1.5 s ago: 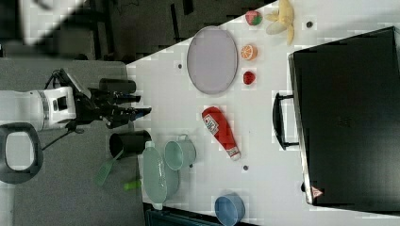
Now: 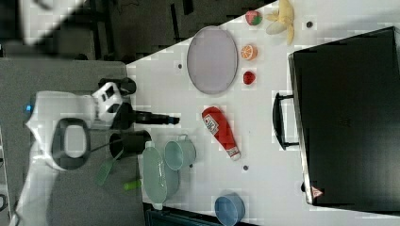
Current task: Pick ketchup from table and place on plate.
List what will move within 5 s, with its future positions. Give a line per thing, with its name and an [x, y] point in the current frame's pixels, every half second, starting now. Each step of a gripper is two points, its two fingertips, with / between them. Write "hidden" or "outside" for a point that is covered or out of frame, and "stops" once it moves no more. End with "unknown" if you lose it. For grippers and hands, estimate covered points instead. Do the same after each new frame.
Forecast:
red ketchup bottle: [221, 132] [221, 132] [221, 132] [221, 132] [221, 131] [221, 131] [204, 135] [183, 115] [162, 94] [162, 82] [183, 76]
robot gripper: [179, 120]/[168, 120] [196, 120]/[181, 125] [211, 121]/[195, 130] [223, 125]/[209, 135] [225, 125]/[211, 133] [225, 124]/[212, 131] [212, 128]/[196, 135] [190, 109]/[173, 117] [168, 88]/[150, 96] [168, 74]/[150, 83] [190, 69]/[173, 77]

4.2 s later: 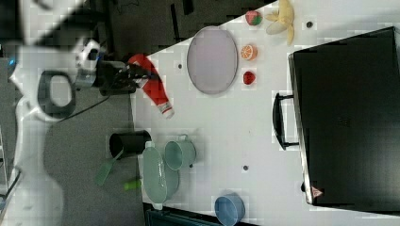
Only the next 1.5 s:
red ketchup bottle: [151, 84] [172, 79] [193, 74] [211, 69]
robot gripper: [157, 77]/[139, 86] [178, 72]/[161, 80] [200, 66]/[184, 74] [219, 61]/[204, 69]

